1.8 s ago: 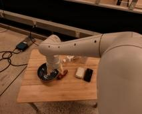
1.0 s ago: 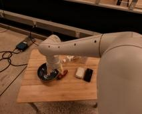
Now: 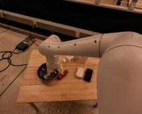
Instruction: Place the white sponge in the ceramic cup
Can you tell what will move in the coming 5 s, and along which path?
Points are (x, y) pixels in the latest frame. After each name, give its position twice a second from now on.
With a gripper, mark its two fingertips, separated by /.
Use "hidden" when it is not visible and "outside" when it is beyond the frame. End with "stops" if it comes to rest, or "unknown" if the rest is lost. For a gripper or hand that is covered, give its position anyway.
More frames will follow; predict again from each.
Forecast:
robot's right gripper: (49, 75)/(63, 73) (50, 75)/(64, 74) (59, 75)/(72, 75) (67, 74)/(79, 75) (71, 73)/(82, 75) (73, 72)/(84, 74) (74, 72)/(85, 74) (75, 72)/(85, 74) (74, 73)/(85, 75) (75, 73)/(86, 74) (77, 73)/(83, 74)

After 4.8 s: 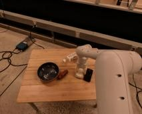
white sponge: (80, 73) (79, 71) (78, 68) (76, 63) (75, 58) (75, 57) (76, 56) (77, 54) (78, 53) (80, 51) (81, 51)
robot's right gripper: (76, 73)/(85, 74) (79, 73)/(81, 73) (78, 69)/(79, 69) (76, 64)/(77, 65) (76, 60)/(77, 61) (77, 57)/(77, 57) (77, 57)/(77, 57) (77, 56)/(77, 57) (79, 55)/(79, 56) (81, 54)/(82, 55) (82, 54)/(82, 55)

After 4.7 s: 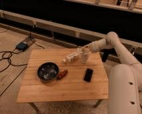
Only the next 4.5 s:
white sponge: (80, 51) (81, 51) (82, 51) (83, 52) (84, 52) (84, 53) (85, 55) (85, 54) (84, 53) (84, 53)
robot's right gripper: (82, 54)/(82, 54) (83, 54)/(83, 55) (83, 54)/(84, 55) (84, 54)/(84, 55) (84, 52)/(85, 59) (84, 49)/(86, 61) (85, 48)/(86, 61) (85, 47)/(85, 60) (85, 45)/(85, 59) (84, 44)/(84, 58)

